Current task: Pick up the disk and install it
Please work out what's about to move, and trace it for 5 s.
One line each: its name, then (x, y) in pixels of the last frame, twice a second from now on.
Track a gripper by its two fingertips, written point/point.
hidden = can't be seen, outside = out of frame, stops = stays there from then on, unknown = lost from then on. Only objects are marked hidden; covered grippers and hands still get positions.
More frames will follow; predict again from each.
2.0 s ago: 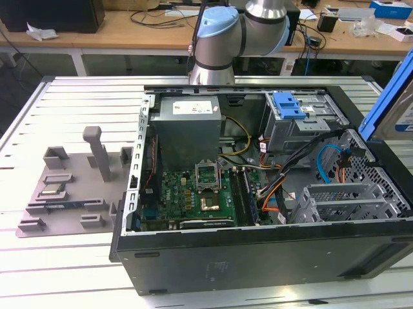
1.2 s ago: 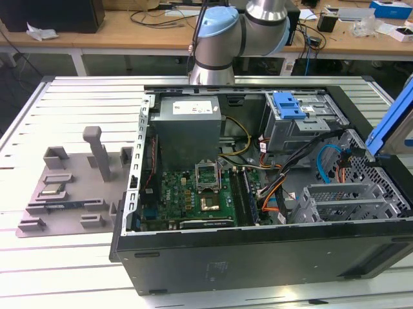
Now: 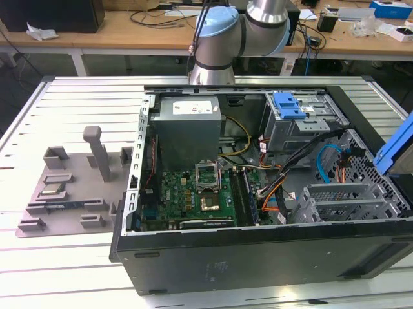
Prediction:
hard disk in blue caddy: (412, 143) (410, 142) (407, 142) (405, 141) (403, 140) (402, 142) (400, 144) (399, 146) (396, 147) (390, 147) (385, 147)
gripper: outside outside outside outside outside outside outside outside (409, 121)/outside (393, 120)/(406, 137) (384, 120)/(396, 137)

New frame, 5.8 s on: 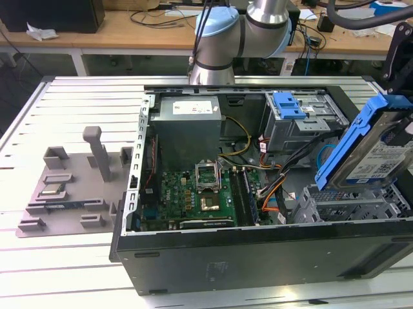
hard disk in blue caddy: (377, 147) (377, 147) (375, 149) (371, 154) (369, 157) (367, 160) (363, 164) (359, 169) (355, 175) (352, 178) (351, 180)
gripper: (379, 122)/(391, 138) (379, 122)/(391, 138) (377, 126)/(388, 142) (372, 131)/(382, 147) (370, 133)/(380, 149) (367, 137)/(377, 153) (364, 141)/(374, 157) (359, 148)/(368, 164) (354, 155)/(363, 171) (351, 160)/(359, 176) (350, 161)/(358, 177)

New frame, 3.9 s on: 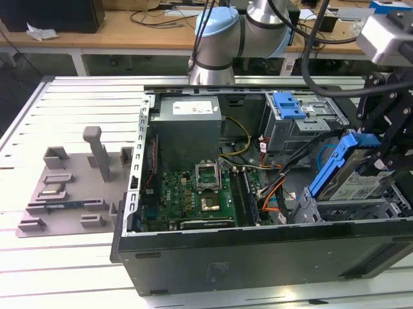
hard disk in blue caddy: (356, 174) (353, 177) (351, 179) (351, 180) (346, 189) (341, 198) (338, 203) stops
gripper: (355, 154)/(364, 170) (351, 159)/(360, 175) (350, 161)/(358, 177) (350, 161)/(358, 177) (349, 159)/(359, 179) (350, 163)/(357, 176) (353, 169)/(354, 170) (353, 170)/(354, 170) (361, 168)/(361, 169) (372, 166)/(373, 167) (381, 164)/(382, 165)

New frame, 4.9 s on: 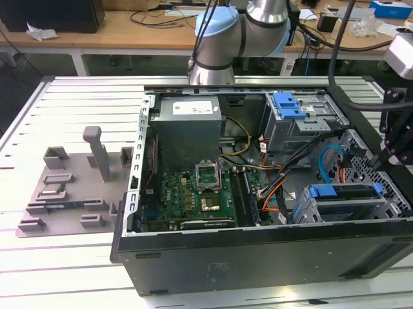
gripper: (380, 165)/(380, 165) (391, 161)/(391, 162) (393, 154)/(393, 155) (387, 152)/(387, 152) (369, 148)/(370, 148) (357, 143)/(357, 143) (357, 142)/(357, 143) (357, 142)/(357, 143) (355, 140)/(361, 149) (354, 142)/(360, 152) (352, 145)/(358, 154)

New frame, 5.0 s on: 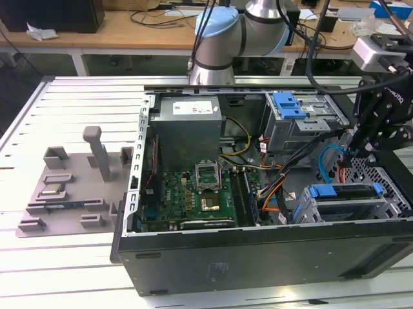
red-orange power cable with black connector: (342, 170) (341, 169) (340, 169) (340, 168) (343, 170) (347, 172) (351, 175) (350, 175) stops
gripper: (352, 145)/(358, 154) (353, 146)/(358, 155) (354, 149)/(356, 152) (355, 150)/(356, 153) (359, 159)/(361, 162) (364, 170)/(366, 174) (364, 177)/(366, 181) (362, 178)/(364, 182) (359, 179)/(362, 182) (358, 179)/(360, 183) (357, 181)/(359, 185)

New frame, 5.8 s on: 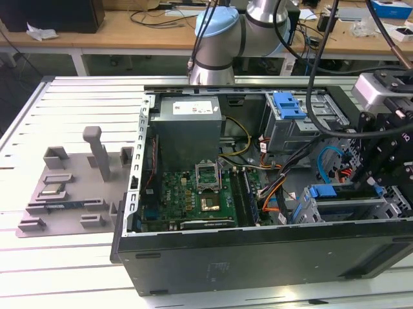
gripper: (356, 177)/(360, 185) (363, 165)/(363, 166) (365, 158)/(366, 158) (368, 153)/(369, 154) (370, 151)/(370, 151) (370, 151)/(370, 151) (368, 148)/(372, 154) (363, 144)/(372, 157) (353, 145)/(362, 158) (342, 149)/(351, 162) (341, 151)/(350, 164)

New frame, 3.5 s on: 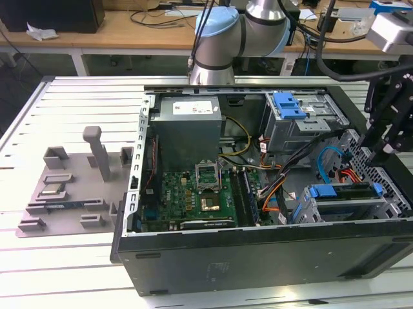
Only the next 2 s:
gripper: (363, 144)/(372, 157) (353, 145)/(362, 158) (342, 149)/(351, 162) stops

